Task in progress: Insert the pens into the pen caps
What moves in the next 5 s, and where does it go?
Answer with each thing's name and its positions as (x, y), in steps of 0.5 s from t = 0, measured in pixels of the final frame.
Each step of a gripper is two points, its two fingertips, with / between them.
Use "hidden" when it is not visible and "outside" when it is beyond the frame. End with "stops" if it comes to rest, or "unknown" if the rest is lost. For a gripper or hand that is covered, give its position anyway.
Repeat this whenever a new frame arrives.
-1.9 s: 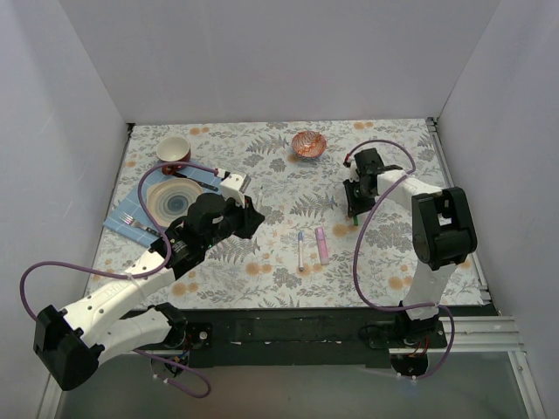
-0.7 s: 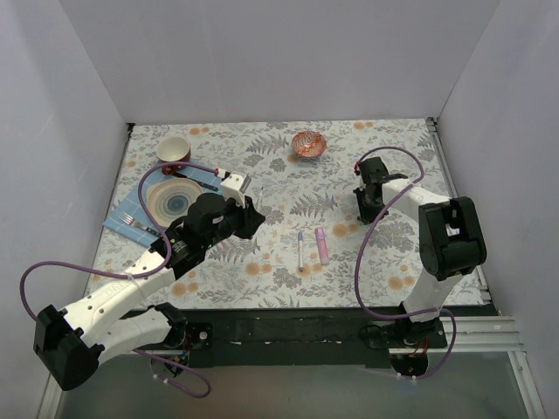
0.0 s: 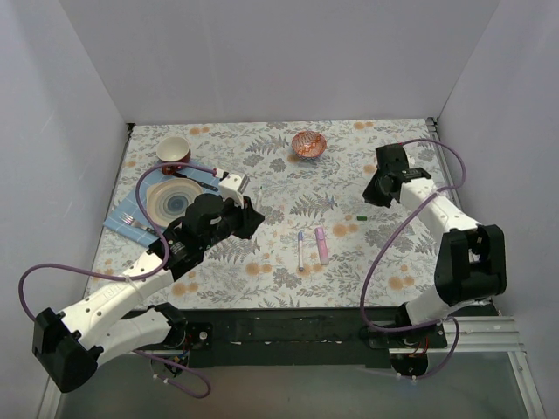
robot's right gripper: (368, 201)/(368, 201) (366, 217)/(373, 225) (363, 215)/(370, 227) (362, 214)/(369, 225) (360, 221)/(365, 227) (353, 227)/(364, 235) (364, 227)/(375, 233) (354, 220)/(365, 228) (357, 212)/(367, 223) (359, 211)/(367, 222) (362, 220)/(367, 227)

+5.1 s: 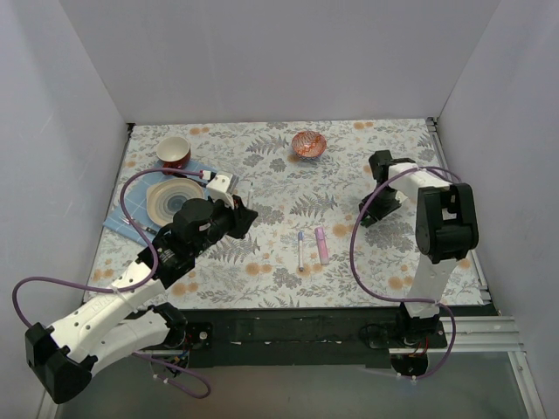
white pen with green tip: (250, 201) (253, 201) (257, 194) (255, 193) (259, 201) (273, 224) (287, 247) (293, 252) (298, 251) (301, 251) (303, 251)
robot's left gripper: (253, 211)/(257, 212) (256, 211)/(260, 213) (262, 204)/(266, 205) (259, 204)/(263, 204) (258, 203)/(262, 204) (277, 224)/(280, 225) (295, 261)/(297, 261) (298, 263)/(300, 263) (306, 260)/(308, 261) (309, 261)/(311, 261) (310, 261)/(313, 262)
robot's right gripper: (363, 221)/(367, 227) (359, 229)/(359, 230) (342, 240)/(342, 240) (342, 242)/(346, 243) (342, 243)/(346, 243) (343, 243)/(345, 243) (345, 245)/(347, 245) (340, 237)/(342, 237) (324, 227)/(326, 227) (317, 224)/(319, 225) (314, 223)/(316, 224)

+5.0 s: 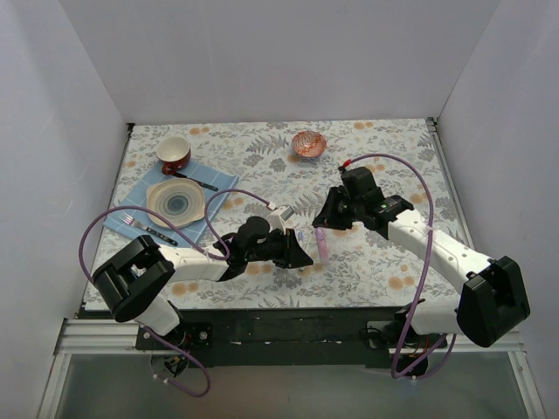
white pen with green tip: (303, 251) (303, 251) (304, 254) (306, 247) (306, 234) (304, 236) stops
robot's left gripper: (310, 261)/(313, 262) (311, 260)/(314, 260) (310, 263)/(313, 264) (312, 254)/(314, 255) (315, 240)/(316, 243) (313, 242)/(314, 245) (313, 233)/(314, 237) (311, 237)/(312, 241) (311, 236)/(312, 240) (311, 238)/(312, 242) (309, 241)/(310, 244)
robot's right gripper: (314, 223)/(316, 224) (310, 228)/(311, 228) (309, 235)/(311, 235) (304, 224)/(306, 224) (299, 216)/(306, 211) (303, 198)/(311, 188) (292, 185)/(301, 170) (289, 189)/(297, 175) (295, 202)/(300, 189) (296, 204)/(296, 203) (299, 209)/(299, 209)

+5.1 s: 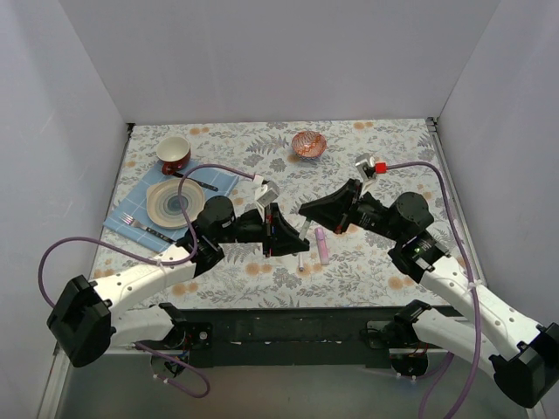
white pen with green tip: (301, 237) (303, 236) (304, 228) (306, 222) (303, 219) (298, 214) (280, 203) (278, 231) (281, 248) (296, 250) (297, 251)
green pen cap: (309, 217) (311, 216) hidden hidden hidden hidden (290, 185) (282, 214) (282, 233) (296, 234) (297, 234)
robot's left gripper: (309, 241)/(309, 244) (311, 239)/(312, 242) (310, 233)/(311, 235) (315, 220)/(314, 223) (312, 213)/(312, 216) (312, 213)/(312, 216) (286, 200)/(288, 201) (282, 234)/(286, 233) (279, 246)/(285, 244) (272, 220)/(296, 217) (245, 199)/(274, 210)
robot's right gripper: (299, 209)/(300, 209) (302, 207)/(302, 207) (304, 203)/(305, 202) (305, 191)/(305, 191) (303, 189)/(303, 189) (306, 192)/(306, 191) (306, 201)/(323, 193) (310, 224)/(330, 218) (309, 231)/(329, 224) (312, 234)/(333, 227) (327, 220)/(354, 219)

